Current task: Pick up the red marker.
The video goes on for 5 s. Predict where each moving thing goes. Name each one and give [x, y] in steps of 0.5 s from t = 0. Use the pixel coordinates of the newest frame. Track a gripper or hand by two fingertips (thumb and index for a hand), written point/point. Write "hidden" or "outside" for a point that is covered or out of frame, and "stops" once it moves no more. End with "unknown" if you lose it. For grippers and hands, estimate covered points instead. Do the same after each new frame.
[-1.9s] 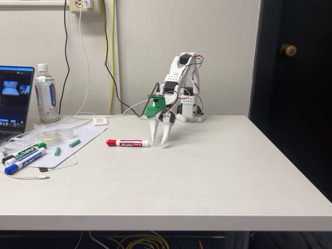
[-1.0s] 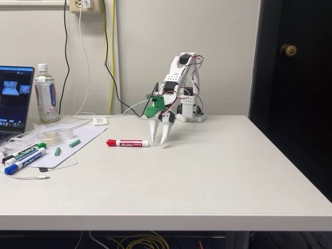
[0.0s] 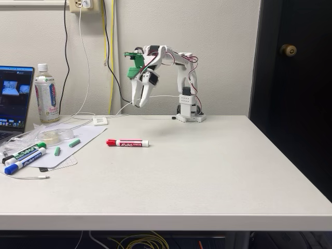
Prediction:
red marker: [128, 143] [128, 143] [128, 143] [128, 143] [128, 143] [128, 143] [128, 143] [128, 133] [136, 136] [143, 140] [143, 140]
robot gripper: [134, 106]/[141, 107] [125, 118]/[131, 119] [120, 125]/[127, 127] [123, 128]/[128, 130] [125, 132]/[130, 134] [128, 137]/[132, 141] [129, 142]/[134, 147] [130, 140]/[132, 145] [130, 140]/[134, 147] [131, 141]/[135, 148] [139, 139]/[146, 145]

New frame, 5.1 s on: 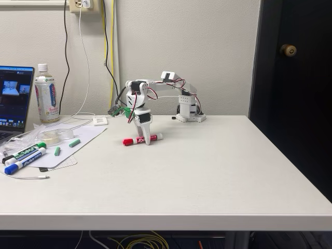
red marker: [143, 140] [143, 140] [142, 139] [141, 139] [148, 126] [171, 110] [183, 103] [180, 93] [187, 79] [190, 77] [191, 75]
robot gripper: [141, 139]/[148, 145] [142, 139]/[147, 143] [142, 139]/[146, 143] [141, 139]/[144, 143] [147, 126]/[150, 130] [170, 110]/[173, 114] [183, 104]/[186, 107] [179, 93]/[182, 95] [187, 82]/[189, 80] [190, 80]/[191, 76] [191, 78]/[192, 72]

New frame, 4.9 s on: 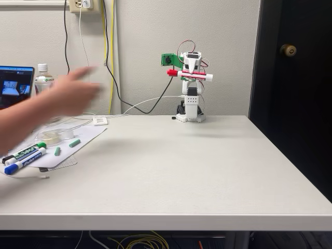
red marker: [190, 75] [198, 78] [203, 109] [155, 151] [139, 146] [123, 143] [107, 142] [90, 139] [86, 139] [84, 139] [82, 139]
robot gripper: [190, 78]/[191, 73] [196, 76]/[197, 71] [199, 76]/[200, 74] [197, 77]/[198, 75] [189, 81]/[190, 80] [169, 84]/[170, 84] [145, 86]/[146, 87] [125, 89]/[126, 90] [113, 93]/[115, 94] [103, 98]/[105, 99] [94, 102]/[96, 104]
human hand: [89, 81]/[96, 68] [178, 75]/[186, 68] [185, 107]/[193, 105] [141, 143]/[148, 148] [54, 130]/[61, 131] outside outside outside outside outside outside

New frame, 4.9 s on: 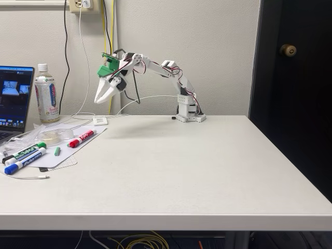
red marker: [82, 139] [82, 139] [82, 139] [82, 139] [82, 139] [85, 139] [90, 139] [96, 140] [121, 143] [148, 146] [167, 149]
robot gripper: [95, 102]/[97, 103] [88, 105]/[92, 108] [81, 108]/[87, 112] [75, 110]/[81, 117] [72, 115]/[77, 118] [71, 120]/[75, 121] [73, 127]/[77, 128] [75, 134]/[79, 134] [83, 133]/[86, 133] [98, 125]/[100, 125] [122, 116]/[125, 116]

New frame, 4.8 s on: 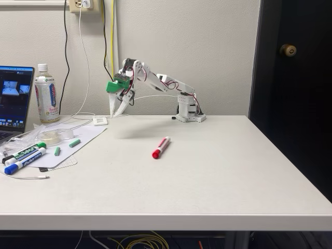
red marker: [161, 148] [176, 150] [192, 152] [190, 151] [185, 151] [187, 151] [194, 152] [190, 152] [186, 151] [192, 152] [192, 152]
robot gripper: [111, 117]/[114, 117] [139, 115]/[142, 115] [168, 113]/[170, 113] [176, 114]/[182, 114] [180, 117]/[190, 116] [182, 121]/[193, 121] [181, 127]/[193, 127] [185, 134]/[199, 134] [183, 138]/[201, 139] [179, 141]/[198, 143] [182, 147]/[202, 148]

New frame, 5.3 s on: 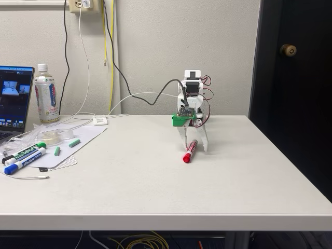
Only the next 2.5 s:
robot gripper: [187, 150]/[206, 151] [186, 154]/[202, 155] [186, 153]/[196, 154] [186, 153]/[193, 154] [184, 152]/[196, 153] [183, 150]/[196, 152]

